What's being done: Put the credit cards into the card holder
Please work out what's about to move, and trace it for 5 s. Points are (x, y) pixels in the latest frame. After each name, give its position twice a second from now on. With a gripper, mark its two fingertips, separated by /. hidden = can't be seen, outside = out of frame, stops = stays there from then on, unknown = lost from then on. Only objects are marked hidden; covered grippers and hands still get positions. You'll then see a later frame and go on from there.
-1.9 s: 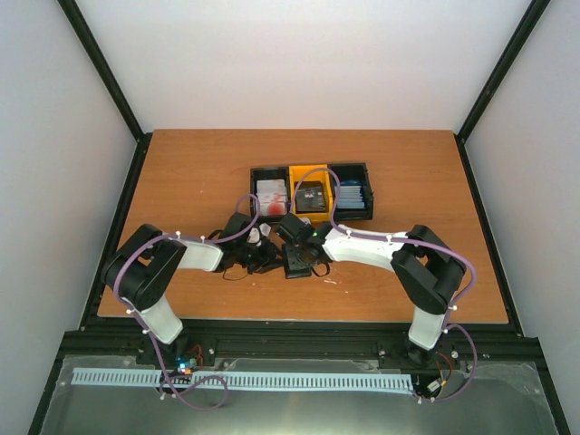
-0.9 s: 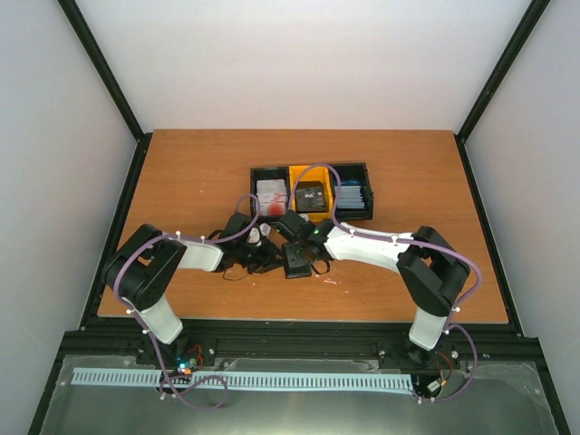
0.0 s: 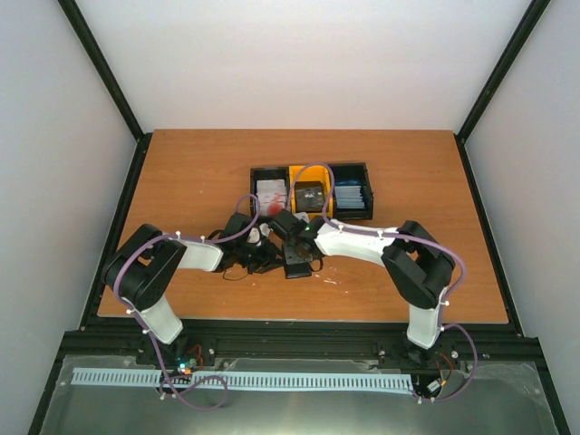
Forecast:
robot's right gripper: (294, 253)/(307, 250) (303, 253)/(309, 251) (307, 250)/(308, 250) (301, 255)/(302, 254) (298, 253)/(299, 253) (302, 253)/(303, 253) (299, 253)/(300, 253) stops

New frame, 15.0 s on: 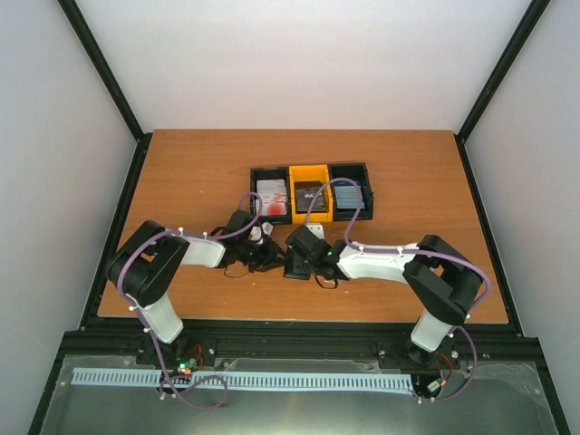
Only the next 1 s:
robot's left gripper: (284, 263)/(289, 259) (284, 263)/(290, 259) (262, 233)/(274, 227)
robot's right gripper: (303, 260)/(304, 260) (301, 258)/(302, 258) (321, 215)/(336, 217)

